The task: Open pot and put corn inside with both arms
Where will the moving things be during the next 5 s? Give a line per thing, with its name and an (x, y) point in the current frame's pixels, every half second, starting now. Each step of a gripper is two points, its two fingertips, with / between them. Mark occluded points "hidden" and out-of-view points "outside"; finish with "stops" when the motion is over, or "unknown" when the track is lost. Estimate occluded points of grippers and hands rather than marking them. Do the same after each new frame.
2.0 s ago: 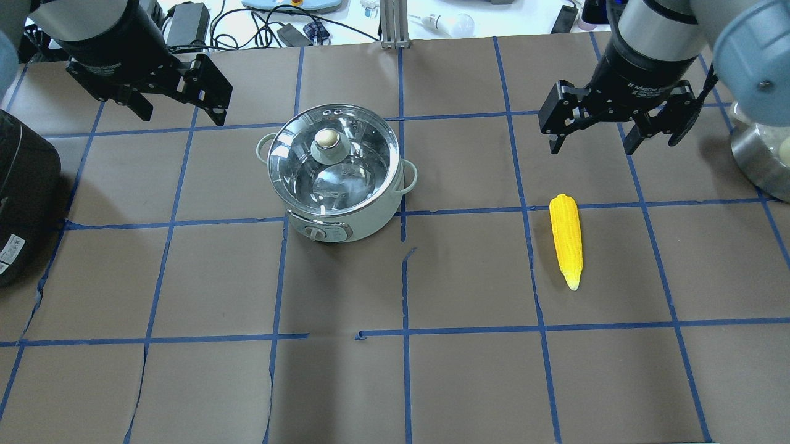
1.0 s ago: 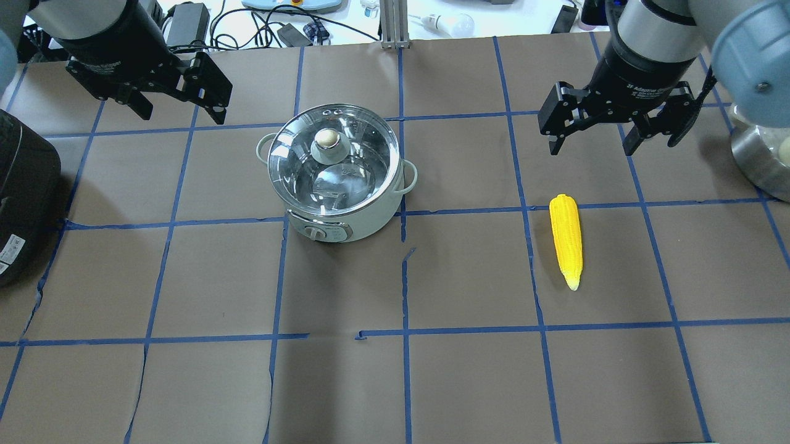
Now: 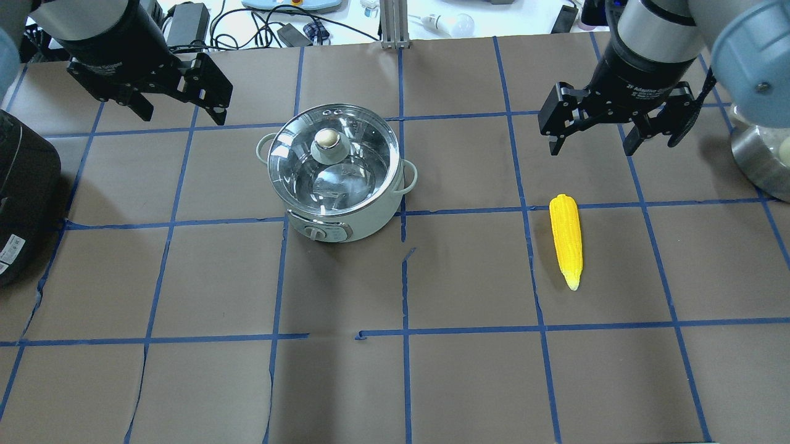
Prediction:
glass pot lid: (334, 159) (334, 159) (334, 159) (334, 159) (334, 159) (335, 159) (337, 160) (325, 150) (278, 123) (180, 134) (129, 175)
yellow corn cob: (567, 241) (567, 241) (567, 241) (567, 241) (567, 241) (567, 241) (567, 241) (567, 241) (567, 241) (567, 239) (562, 220)
robot's left gripper: (154, 116)/(221, 119) (154, 116)/(221, 119) (199, 113)/(263, 110) (272, 111)/(327, 105) (295, 131)/(344, 126) (310, 140)/(351, 137) (316, 139)/(348, 136) (318, 133)/(342, 131) (257, 102)/(283, 95) (152, 111)/(177, 105) (103, 158)/(125, 157)
robot's right gripper: (554, 150)/(622, 151) (554, 151)/(622, 152) (556, 151)/(624, 152) (556, 150)/(624, 151) (559, 150)/(626, 151) (588, 147)/(650, 151) (574, 187)/(627, 190) (552, 220)/(599, 221) (541, 228)/(587, 228) (547, 229)/(580, 229) (558, 210)/(575, 210)

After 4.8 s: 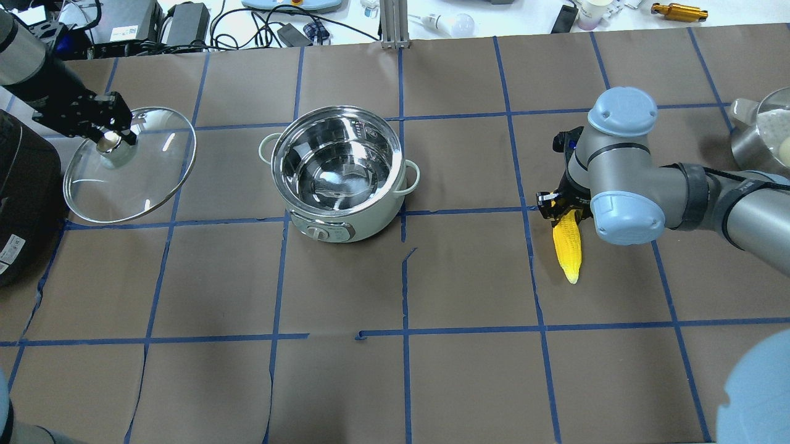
glass pot lid: (130, 165) (129, 195) (158, 199) (164, 201) (168, 204) stops
yellow corn cob: (567, 236) (554, 189) (492, 128) (404, 105) (360, 122) (338, 150) (342, 167) (350, 169) stops
robot's left gripper: (111, 145)/(134, 141) (109, 178)/(130, 179) (144, 181)/(164, 183) (153, 181)/(172, 183) (154, 185)/(174, 185) (154, 187)/(176, 188) (133, 175)/(175, 177) (128, 160)/(175, 161) (158, 122)/(214, 122) (191, 114)/(252, 116) (183, 120)/(249, 119)
robot's right gripper: (555, 222)/(573, 222) (550, 176)/(567, 177) (486, 111)/(505, 112) (394, 78)/(413, 81) (351, 102)/(369, 104) (333, 133)/(350, 134) (331, 153)/(359, 155) (328, 128)/(377, 132) (423, 80)/(481, 83) (540, 111)/(606, 112) (573, 138)/(642, 137)

